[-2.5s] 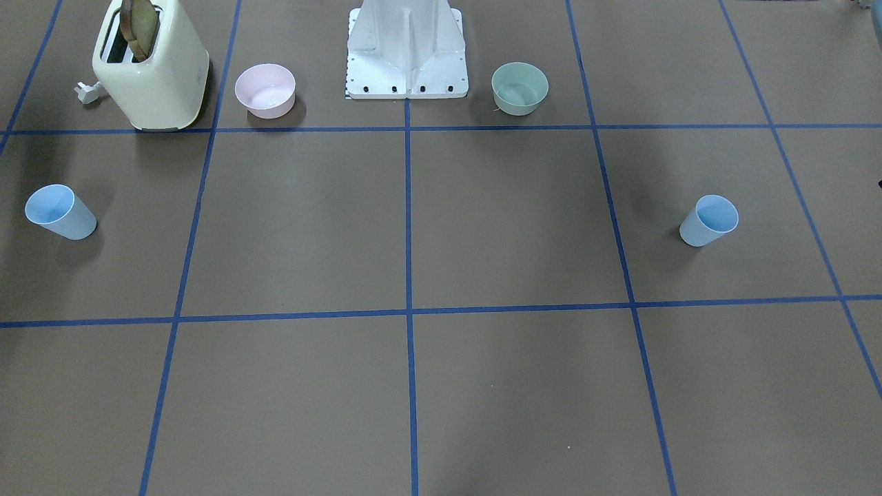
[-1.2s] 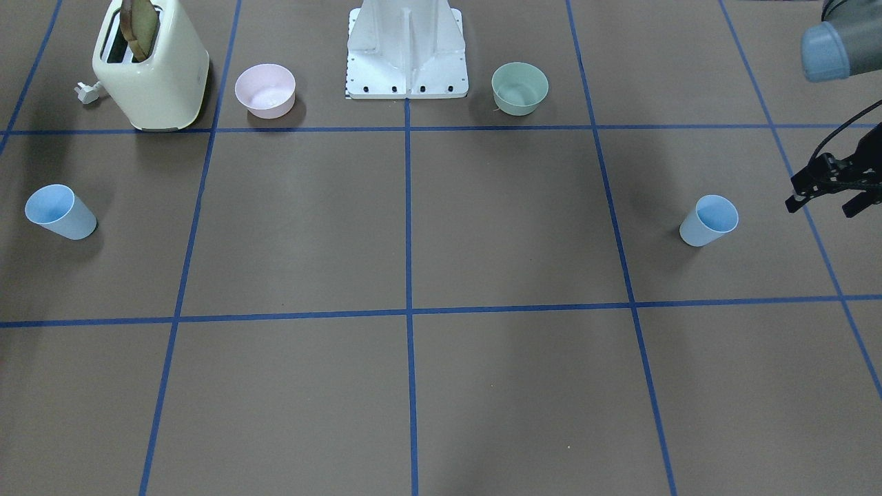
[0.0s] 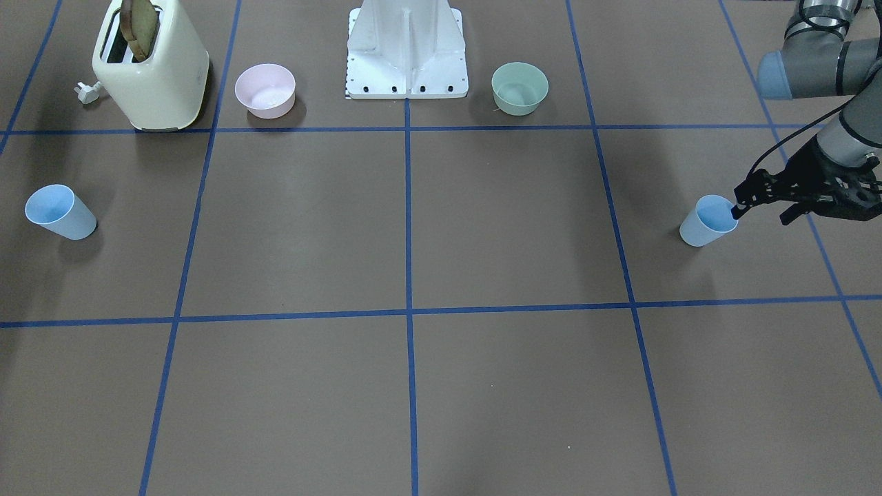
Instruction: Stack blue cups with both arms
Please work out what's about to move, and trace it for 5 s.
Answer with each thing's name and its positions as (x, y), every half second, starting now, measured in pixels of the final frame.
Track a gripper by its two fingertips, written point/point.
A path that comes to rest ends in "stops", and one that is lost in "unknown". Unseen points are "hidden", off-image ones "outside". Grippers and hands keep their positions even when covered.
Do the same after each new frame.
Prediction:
light blue cup: (708, 220) (708, 220) (708, 220) (708, 220) (708, 220) (702, 217) (683, 207) (658, 197) (600, 184) (556, 176) (533, 172)
robot's left gripper: (780, 221)/(733, 215) (768, 221)/(722, 216) (761, 221)/(716, 215) (759, 220)/(714, 214) (750, 221)/(717, 217) (730, 221)/(728, 221) (718, 219)/(717, 219) (686, 198)/(685, 198) (627, 186)/(626, 186) (578, 177)/(576, 177) (556, 170)/(555, 170)
robot's right gripper: outside outside outside (5, 169)/outside (9, 168)/outside (10, 168)/outside (24, 171)/outside (42, 192)/outside (44, 200)/outside (44, 191)/outside (56, 191)/(8, 196)

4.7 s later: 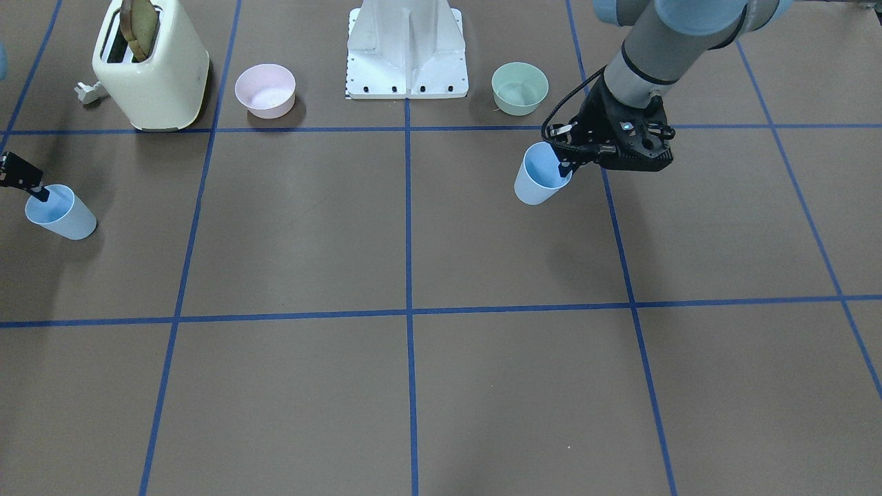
light blue cup: (542, 174) (529, 171) (516, 168) (497, 168) (460, 180) (424, 192) (417, 201) (411, 208) stops
light blue cup: (61, 212) (61, 212) (61, 212) (59, 217) (50, 237) (43, 255) (47, 265) (50, 273) (57, 271) (163, 243) (269, 215)
robot's left gripper: (568, 174)/(566, 174) (554, 169)/(553, 169) (548, 167)/(547, 167) (511, 171)/(510, 171) (466, 182)/(465, 182) (438, 195)/(437, 195) (434, 202)/(433, 202) (435, 205)/(433, 205) (439, 201)/(420, 201) (515, 184)/(463, 177) (694, 204)/(636, 188)
robot's right gripper: (51, 191)/(2, 196) (57, 193)/(9, 198) (57, 202)/(19, 206) (43, 207)/(42, 207) (23, 230)/(22, 230) (26, 258)/(24, 258) (28, 263)/(27, 263) (29, 263)/(27, 263) (33, 264)/(31, 264) (112, 250)/(111, 249) (270, 204)/(269, 204)

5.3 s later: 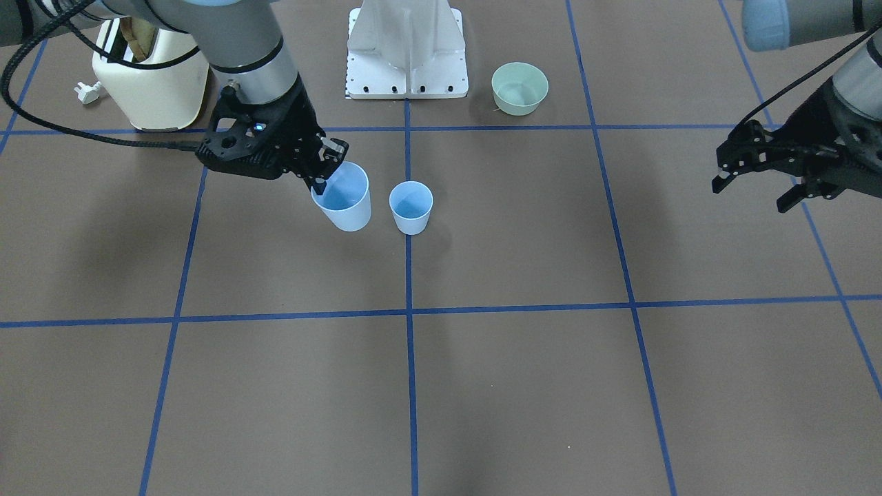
light blue cup: (342, 196) (390, 188) (404, 183) (410, 182) (412, 184) (412, 185) (411, 193) (411, 203) stops
robot's left gripper: (781, 207)/(721, 188) (814, 202)/(753, 183) (819, 202)/(758, 183) (819, 203)/(758, 184) (819, 203)/(758, 185) (818, 204)/(758, 185) (818, 204)/(757, 185) (818, 204)/(757, 185) (831, 206)/(770, 187) outside/(834, 192) outside
robot's right gripper: (330, 186)/(328, 186) (370, 181)/(368, 180) (386, 174)/(385, 174) (392, 175)/(390, 175) (392, 178)/(391, 177) (392, 177)/(391, 177) (394, 180)/(390, 180) (403, 186)/(369, 182) (292, 213)/(232, 211) (44, 232)/outside outside

